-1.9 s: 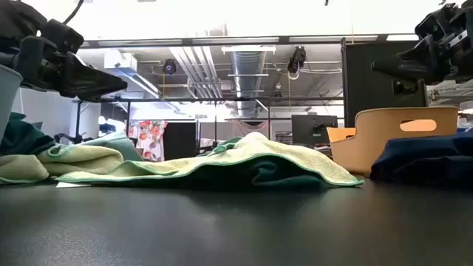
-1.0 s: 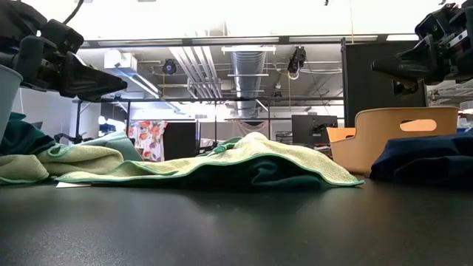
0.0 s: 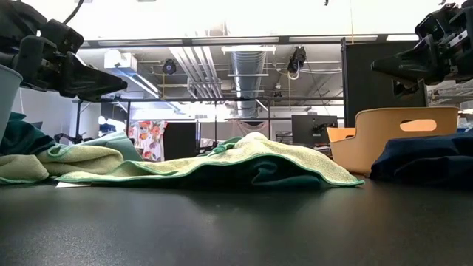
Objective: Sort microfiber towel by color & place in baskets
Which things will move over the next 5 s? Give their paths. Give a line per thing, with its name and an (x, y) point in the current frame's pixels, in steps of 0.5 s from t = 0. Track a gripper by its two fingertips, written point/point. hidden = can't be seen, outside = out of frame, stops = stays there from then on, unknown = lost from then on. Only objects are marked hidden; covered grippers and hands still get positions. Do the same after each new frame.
dark green towel: (18, 138) (18, 138) (18, 138) (18, 138) (17, 137) (25, 128) (33, 97) (19, 44) (10, 12) hidden hidden
left gripper: (127, 83)/(126, 87) (123, 31)/(128, 47) (80, 68)/(78, 72) (39, 100)/(32, 97) (16, 124)/(8, 119) (32, 117)/(27, 113) (56, 90)/(51, 89) outside outside outside outside
right gripper: (372, 64)/(372, 69) (372, 64)/(372, 69) (372, 64)/(372, 69) (372, 64)/(372, 69) (372, 64)/(372, 69) (372, 64)/(372, 69) (371, 63)/(371, 68) (370, 61)/(370, 66) (368, 61)/(368, 65) (365, 65)/(365, 70) (364, 69)/(364, 74)

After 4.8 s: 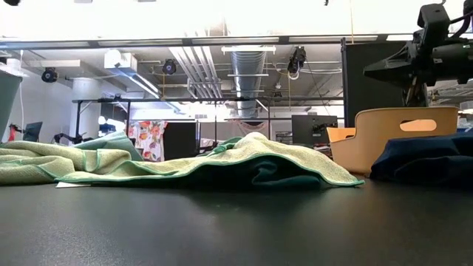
dark green towel: (250, 170) (250, 170) (250, 170) (250, 170) (250, 170) (250, 170) (250, 170) (250, 170) (264, 161) (303, 112) (240, 73)
light green towel: (220, 162) (220, 162) (220, 162) (220, 162) (220, 162) (220, 162) (220, 162) (221, 162) (233, 155) (267, 120) (205, 121)
gray-blue basket: (6, 112) (9, 116) (13, 120) stops
left gripper: outside outside outside outside outside (254, 82)/(236, 94) (275, 112)/(247, 119) (299, 155)/(264, 156) (287, 145)/(281, 145) (288, 68)/(282, 68) outside
right gripper: (364, 69)/(364, 74) (364, 69)/(364, 74) (364, 69)/(364, 74) (356, 60)/(356, 67) (337, 35)/(336, 51) (345, 55)/(347, 65) (358, 63)/(360, 68) (369, 56)/(371, 61) (376, 46)/(379, 52) (368, 25)/(366, 40) (352, 21)/(352, 36)

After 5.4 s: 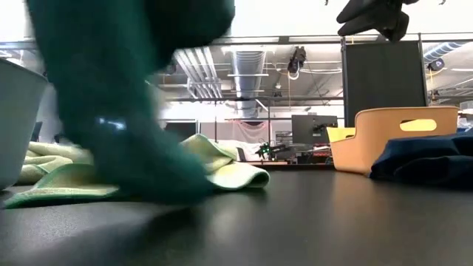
right gripper: (337, 20)/(338, 34) (327, 56)/(331, 66) (329, 67)/(335, 76) (327, 70)/(332, 78) (324, 71)/(330, 80) (324, 71)/(330, 81) (325, 72)/(330, 81) (327, 73)/(332, 83) (329, 75)/(334, 84) (329, 77)/(335, 87) (326, 81)/(333, 90)

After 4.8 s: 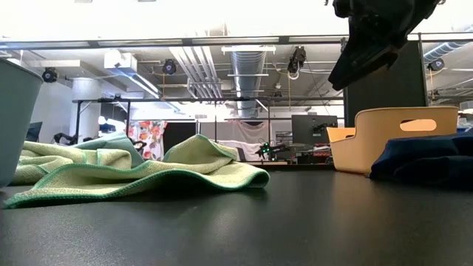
light green towel: (152, 176) (152, 176) (152, 176) (152, 176) (152, 176) (152, 176) (164, 177) (184, 180) (204, 182) (233, 183) (247, 182)
left gripper: outside outside outside outside outside outside outside outside (253, 165)/(247, 166) (246, 103)/(237, 109) (204, 78)/(197, 85)
right gripper: (328, 80)/(335, 89) (321, 83)/(330, 91) (322, 83)/(331, 92) (323, 83)/(332, 93) (330, 86)/(338, 96) (331, 83)/(339, 93) (323, 76)/(331, 87) (312, 70)/(319, 82) (301, 63)/(308, 77) (289, 113)/(294, 120) (285, 173)/(292, 175)

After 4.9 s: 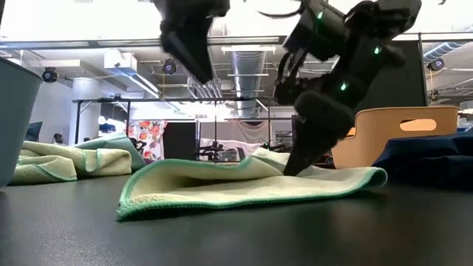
light green towel: (245, 183) (251, 178) (297, 96) (330, 112) (363, 128) (395, 144) stops
light green towel: (61, 163) (61, 163) (61, 163) (61, 163) (61, 163) (61, 163) (60, 163) (60, 164) (59, 165) (121, 138) (181, 102)
left gripper: (211, 78)/(205, 83) (174, 77)/(169, 89) (182, 67)/(177, 80) (187, 68)/(181, 79) (193, 69)/(184, 78) (199, 69)/(188, 77) (162, 103)/(153, 108) (126, 136)/(119, 138) (89, 169)/(84, 169) (134, 117)/(128, 119) (181, 55)/(175, 58)
right gripper: (284, 174)/(290, 175) (290, 172)/(296, 174) (309, 58)/(313, 61) (339, 87)/(344, 89) (369, 116)/(375, 117) (399, 144)/(406, 144) (365, 113)/(375, 117) (331, 82)/(344, 91) (297, 50)/(313, 64) (292, 22)/(303, 35) (271, 0)/(274, 11)

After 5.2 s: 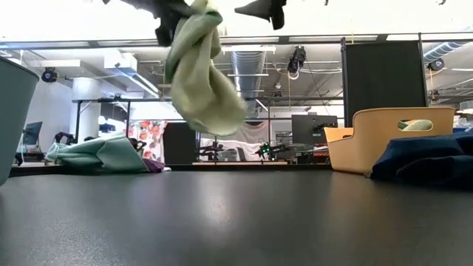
light green towel: (202, 74) (204, 49) (229, 48) (310, 71) (352, 102) (362, 110) (381, 136) (368, 138) (365, 138) (363, 136) (361, 136)
left gripper: (204, 13)/(200, 18) (202, 5)/(196, 9) (186, 5)/(178, 8) (155, 26)/(151, 34) (161, 36)/(156, 45) (162, 33)/(157, 44) (165, 33)/(160, 43) (167, 26)/(162, 38) (164, 16)/(160, 30) stops
right gripper: (238, 0)/(235, 10) (217, 0)/(219, 5) (224, 12)/(228, 16) (296, 56)/(300, 58) (336, 91)/(340, 93) (342, 87)/(346, 91) (375, 133)/(385, 135) (352, 137)/(372, 140) (346, 140)/(363, 142) (345, 132)/(365, 133) (341, 126)/(364, 129)

